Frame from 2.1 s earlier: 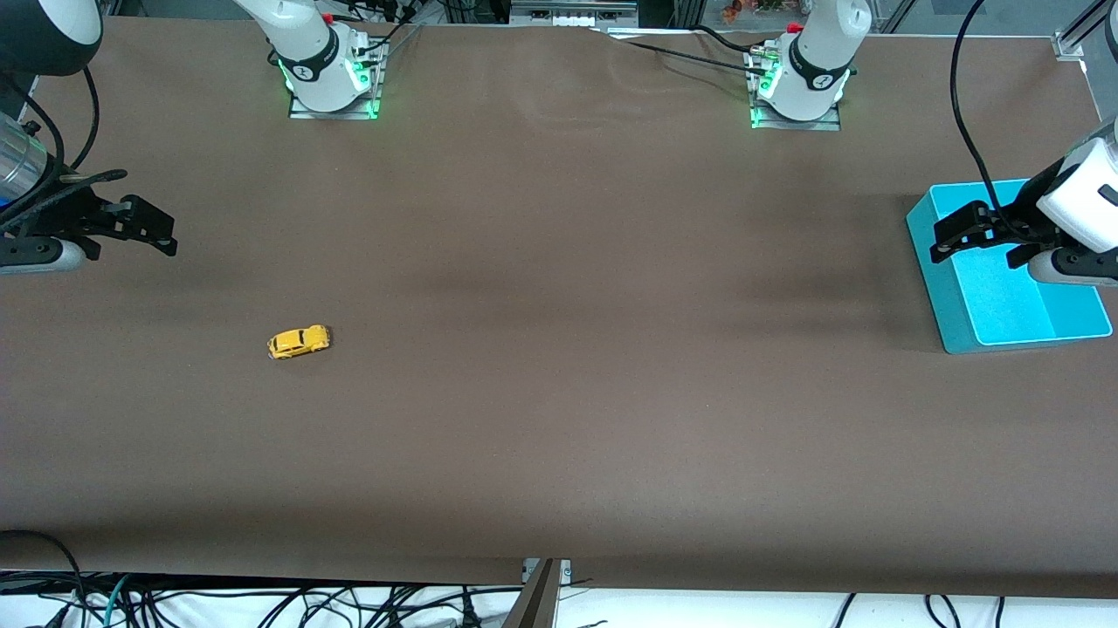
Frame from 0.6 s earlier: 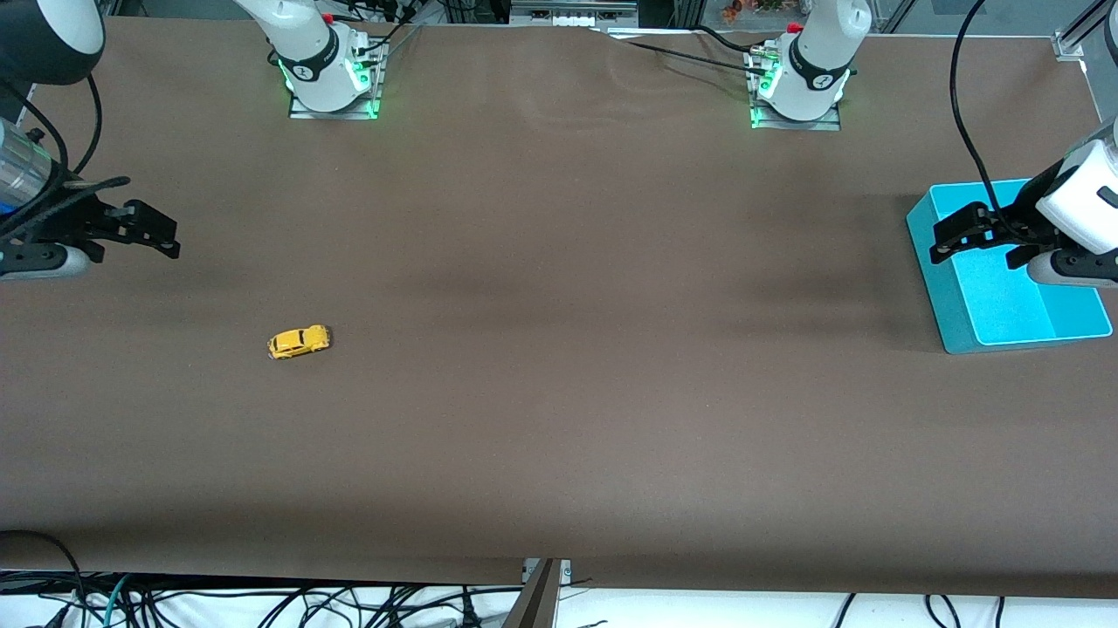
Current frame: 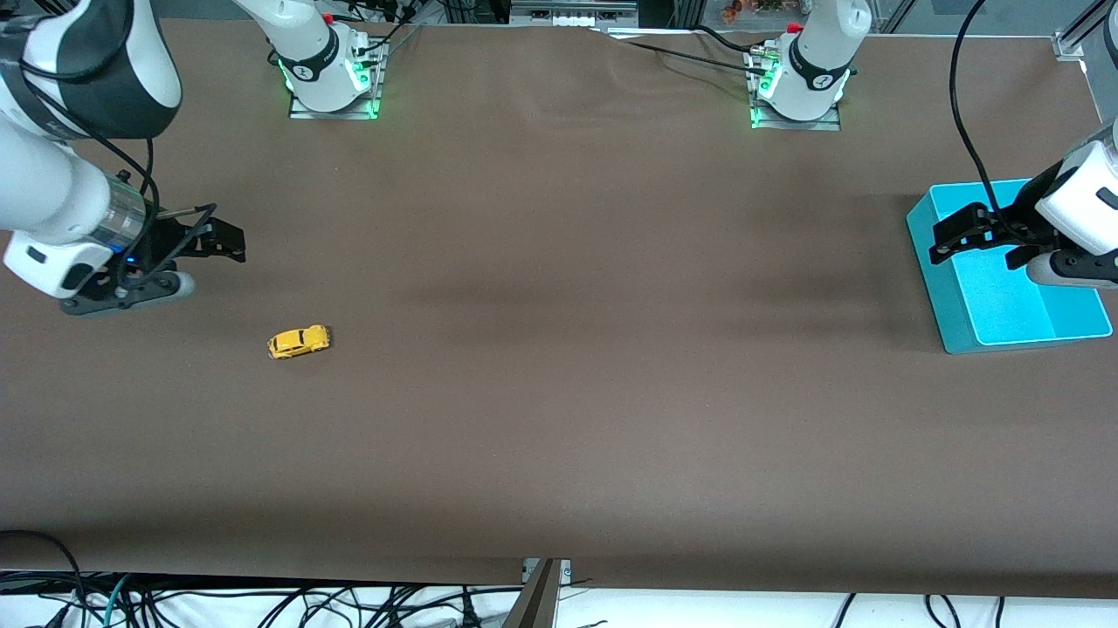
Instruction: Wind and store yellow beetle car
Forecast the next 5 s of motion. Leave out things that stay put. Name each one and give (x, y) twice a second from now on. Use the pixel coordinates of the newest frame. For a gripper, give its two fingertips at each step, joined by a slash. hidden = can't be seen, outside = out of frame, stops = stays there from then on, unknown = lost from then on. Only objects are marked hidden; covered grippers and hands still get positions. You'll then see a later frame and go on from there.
yellow beetle toy car: (299, 342) (299, 342) (299, 342) (299, 342) (299, 342) (301, 343) (303, 343) (309, 336) (301, 337) (252, 342) (227, 345)
robot's right gripper: (176, 269)/(238, 256) (217, 317)/(259, 279) (263, 348)/(284, 303) (274, 352)/(284, 309) (283, 362)/(287, 320) (290, 356)/(291, 334) (293, 351)/(296, 331) (300, 345)/(304, 325) (293, 346)/(296, 326) (240, 352)/(243, 333) (206, 355)/(211, 336)

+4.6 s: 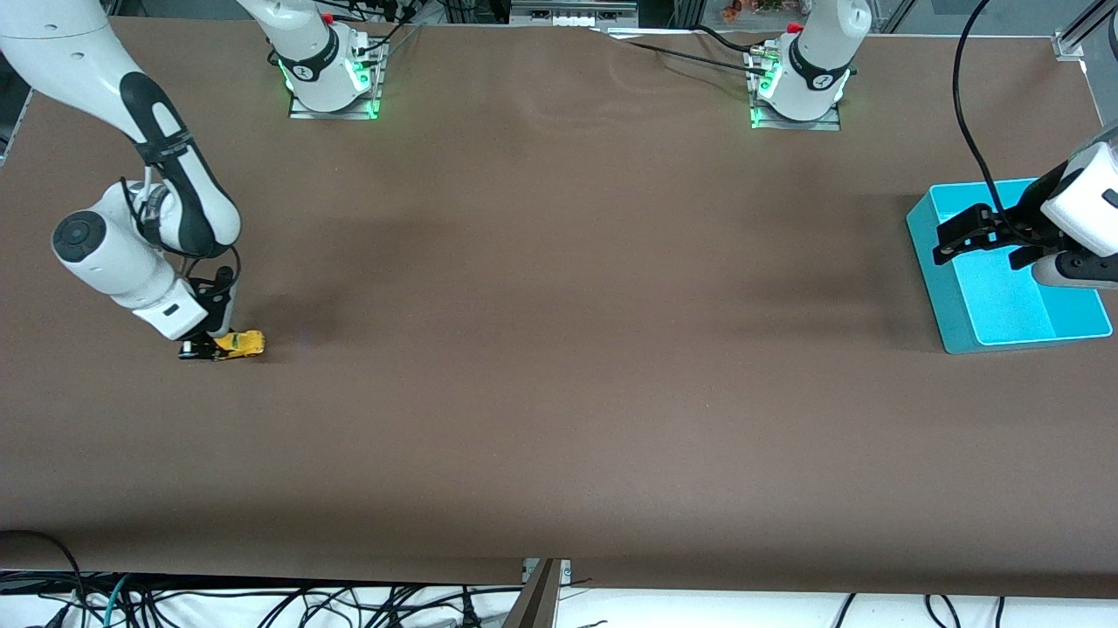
yellow beetle toy car: (236, 344) (223, 345) (305, 339) (421, 329) (679, 308) (843, 291) (880, 287) (887, 287) stops
robot's left gripper: (939, 257)/(1009, 261) (939, 257)/(1008, 261) (939, 257)/(1008, 261) (939, 257)/(1008, 261) (939, 257)/(1008, 261) (939, 257)/(1008, 261) (941, 248)/(1006, 241) (971, 272)/(1023, 245) (939, 296)/(974, 257) (894, 302)/(909, 260) (886, 302)/(891, 261)
robot's right gripper: (223, 354)/(227, 335) (207, 355)/(212, 335) (209, 365)/(219, 324) (188, 376)/(197, 331) (163, 384)/(181, 336) (145, 392)/(177, 344) (118, 381)/(168, 341) (117, 350)/(177, 331) (133, 316)/(193, 304) (90, 300)/(156, 289) (86, 272)/(151, 265)

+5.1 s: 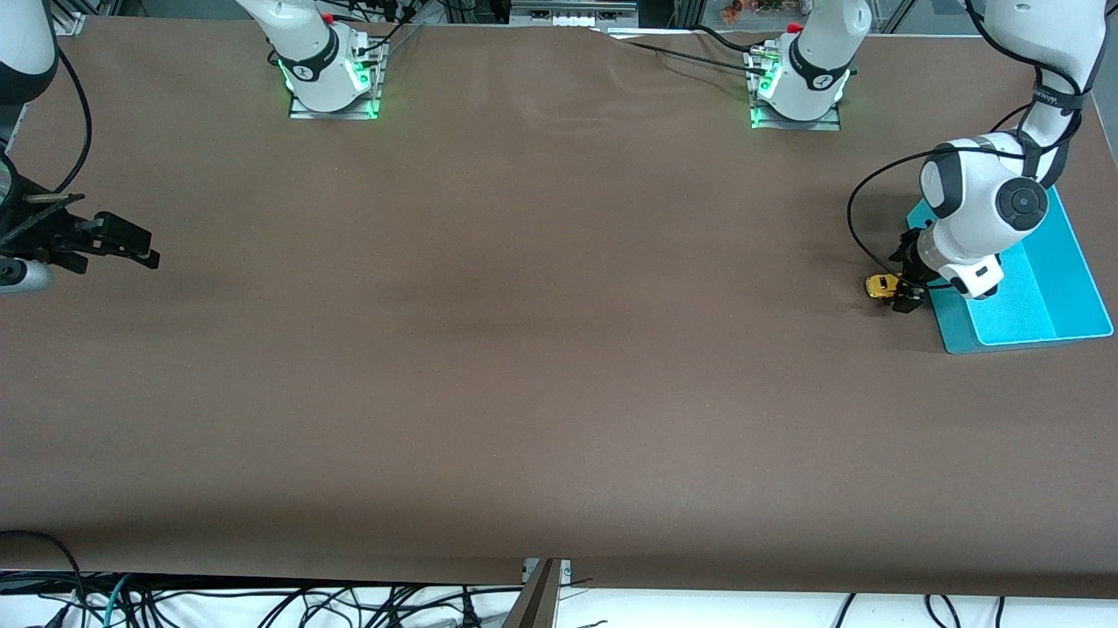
yellow beetle toy car: (894, 286) (894, 286) (893, 293) (927, 288) (967, 275) (1002, 259) (980, 244) (973, 236) (966, 228) stops
robot's left gripper: (889, 303)/(893, 262) (902, 308)/(902, 268) (898, 304)/(897, 284) (920, 307)/(917, 285) (977, 288)/(974, 263) (1008, 270)/(1007, 248) (982, 255)/(982, 234) (967, 241)/(965, 221) (978, 250)/(974, 212) (1040, 261)/(1040, 210) (1010, 291)/(1021, 237)

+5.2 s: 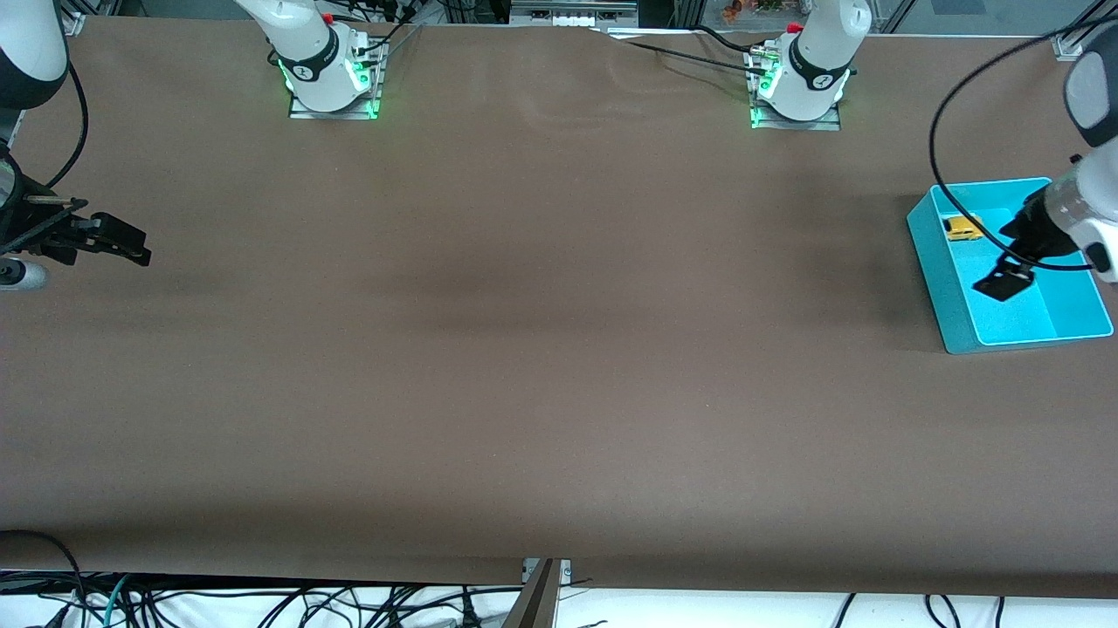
robot's left gripper: (979, 287)/(1003, 236) (924, 257)/(980, 226) (952, 215)/(1021, 198) (962, 210)/(1031, 195) stops

